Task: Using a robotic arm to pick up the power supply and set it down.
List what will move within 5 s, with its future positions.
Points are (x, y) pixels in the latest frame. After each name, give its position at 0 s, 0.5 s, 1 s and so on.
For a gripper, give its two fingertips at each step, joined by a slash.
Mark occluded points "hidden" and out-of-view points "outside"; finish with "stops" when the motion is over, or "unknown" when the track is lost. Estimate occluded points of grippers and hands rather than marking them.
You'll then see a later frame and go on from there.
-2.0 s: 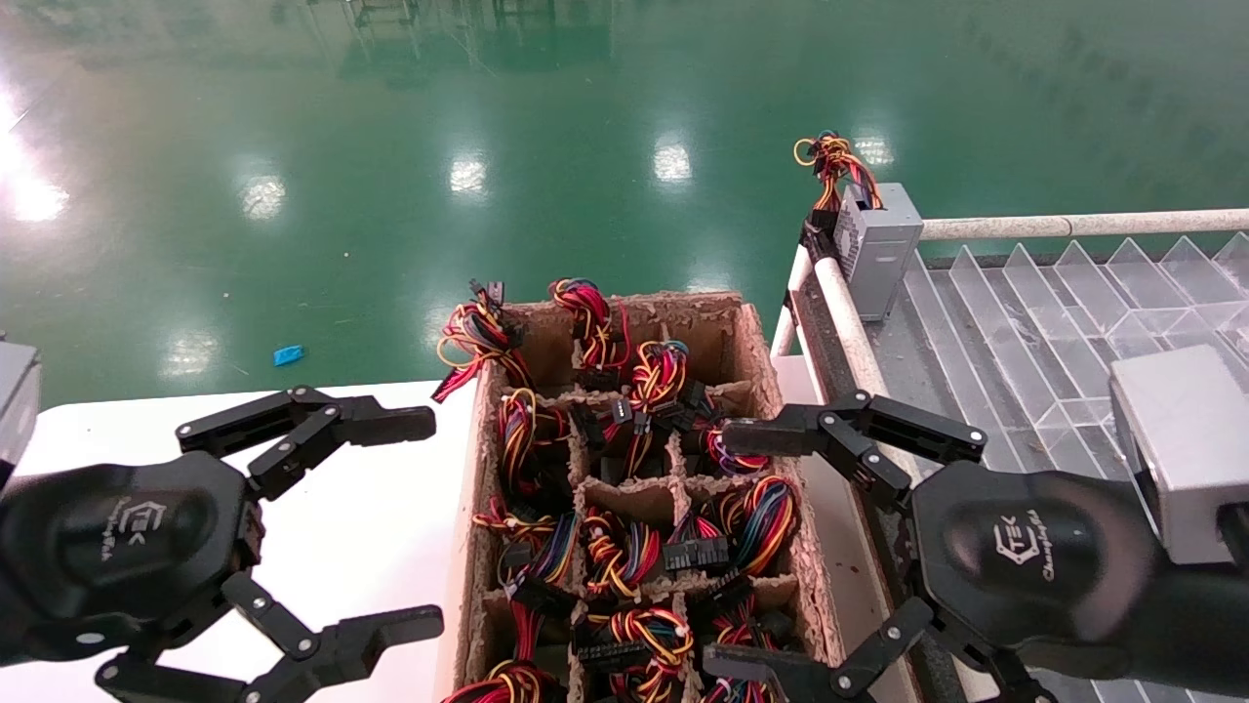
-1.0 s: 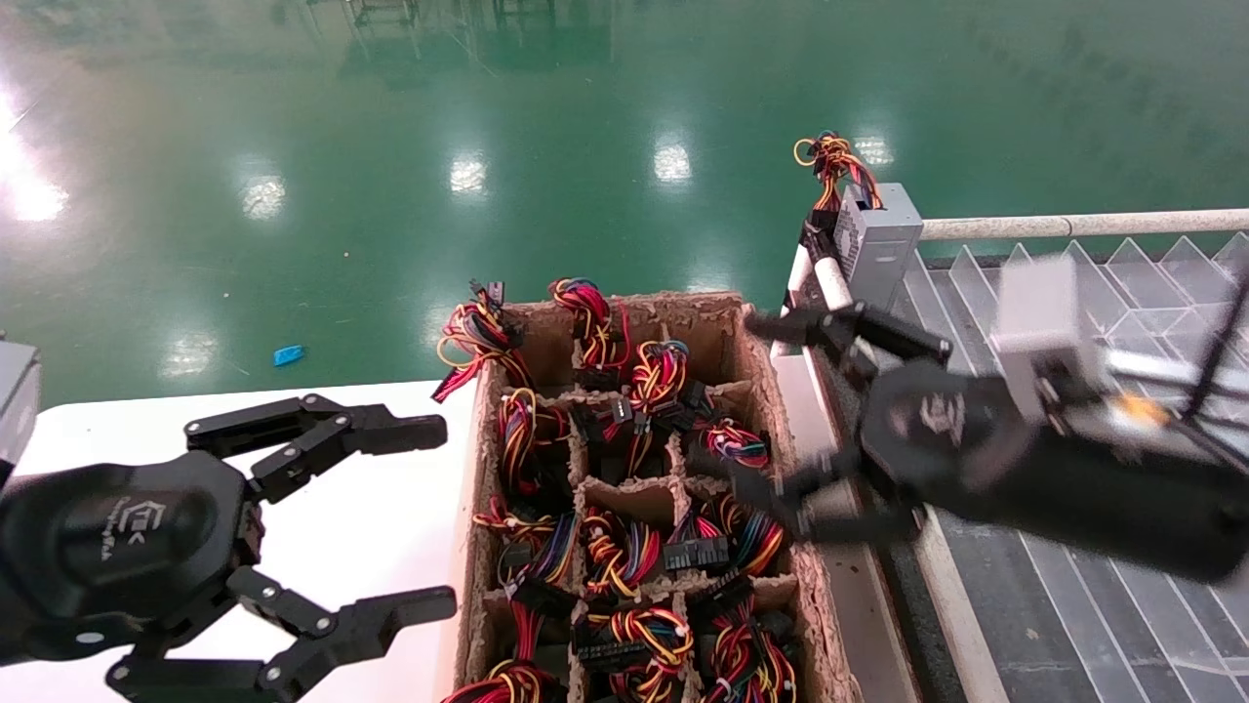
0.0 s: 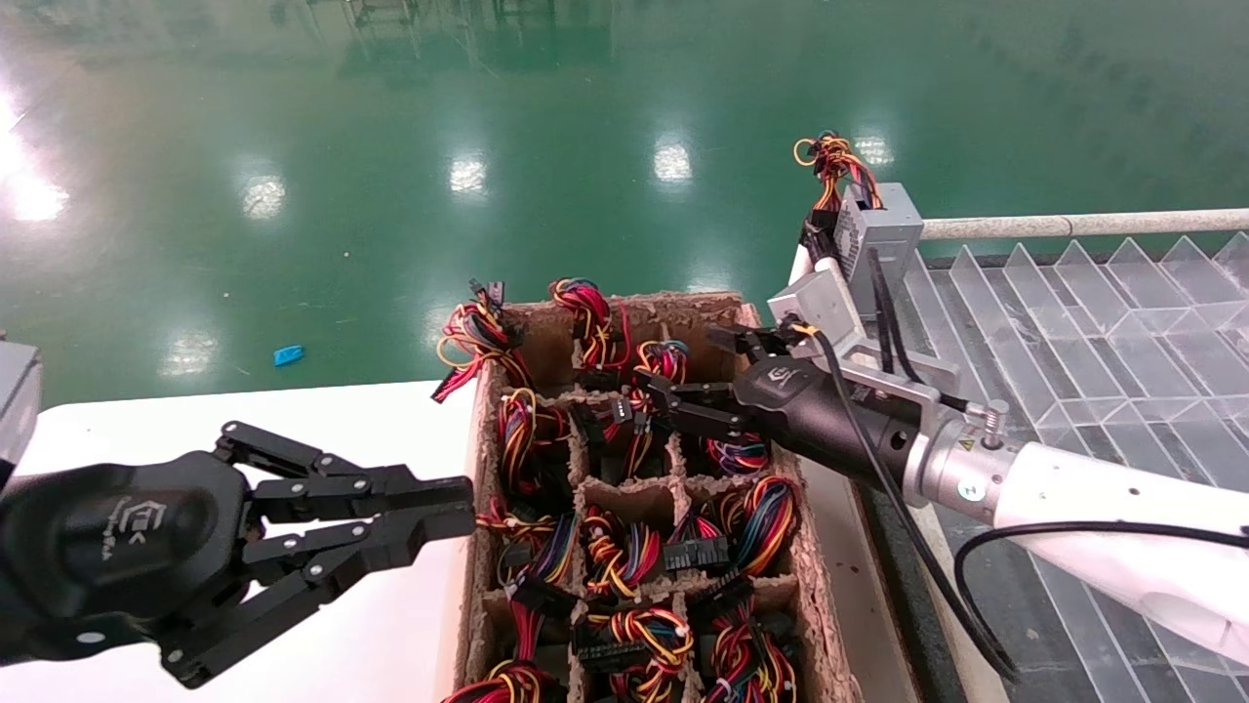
grey power supply with coloured cables: (632, 449) (632, 449) (632, 449) (635, 440) (650, 370) (706, 237) (863, 209) (952, 234) (952, 263) (920, 279) (902, 282)
robot's right gripper: (651, 383)/(703, 344) (644, 378)/(677, 353) (658, 376)/(671, 366) (648, 333)/(656, 326) (646, 148)/(655, 138) outside outside outside (1059, 57)/(1072, 48) (966, 84)/(978, 76) (931, 85)/(942, 78)

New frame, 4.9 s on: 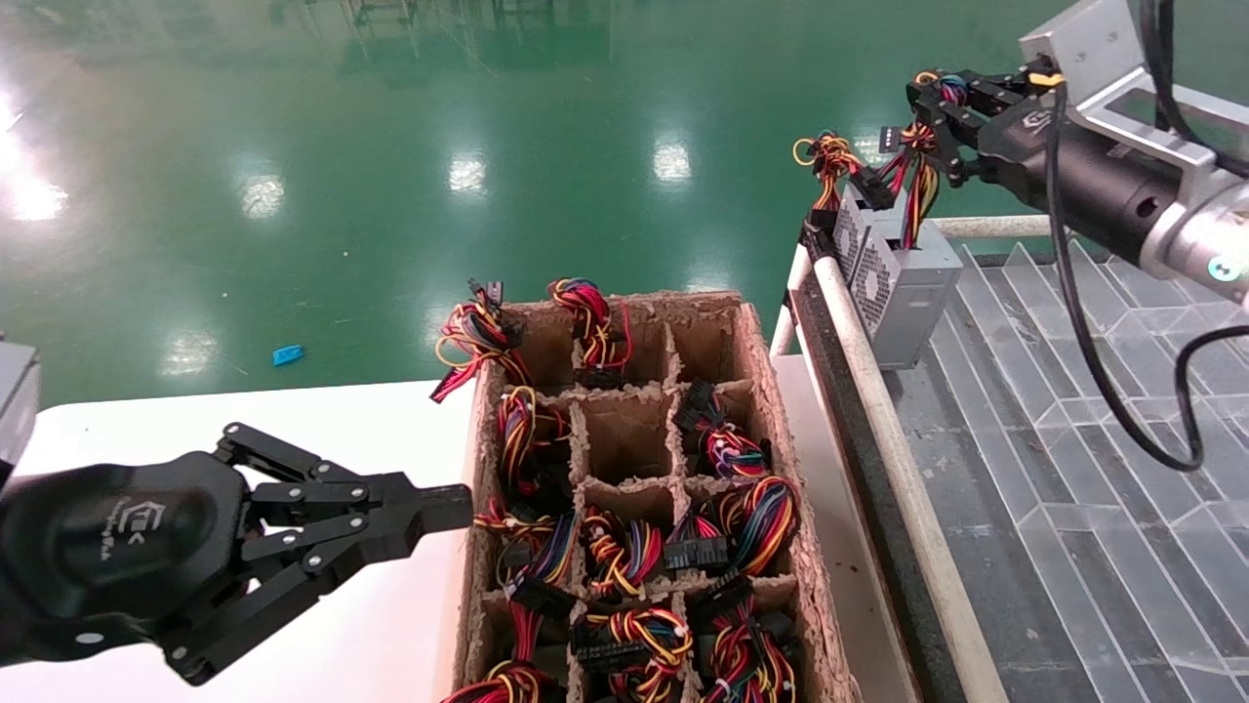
robot's left gripper: (474, 511)/(473, 501) (474, 511)/(473, 501) (474, 511)/(473, 501) (474, 511)/(473, 501) (474, 511)/(473, 501) (474, 511)/(473, 501) (474, 512)/(473, 500) (472, 534)/(469, 480) (459, 581)/(453, 446) (441, 613)/(436, 427) (437, 619)/(432, 424)
robot's right gripper: (937, 85)/(947, 77) (918, 101)/(928, 94) (907, 117)/(917, 110) (903, 106)/(922, 94) (900, 58)/(956, 22) (858, 89)/(940, 29) (789, 203)/(859, 129) (743, 335)/(795, 242) (730, 524)/(756, 385) (751, 691)/(751, 497) (748, 673)/(750, 486)

